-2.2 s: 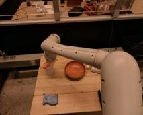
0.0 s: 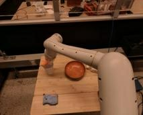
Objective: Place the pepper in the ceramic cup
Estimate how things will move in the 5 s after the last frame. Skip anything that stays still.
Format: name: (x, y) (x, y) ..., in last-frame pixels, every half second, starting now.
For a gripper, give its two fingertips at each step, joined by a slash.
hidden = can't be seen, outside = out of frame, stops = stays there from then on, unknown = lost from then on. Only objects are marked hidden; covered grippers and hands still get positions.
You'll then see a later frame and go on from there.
orange pepper: (45, 62) (45, 62) (47, 65) stops
robot's right gripper: (49, 65)/(45, 59) (50, 67)/(44, 58) (51, 68)/(43, 57) stops

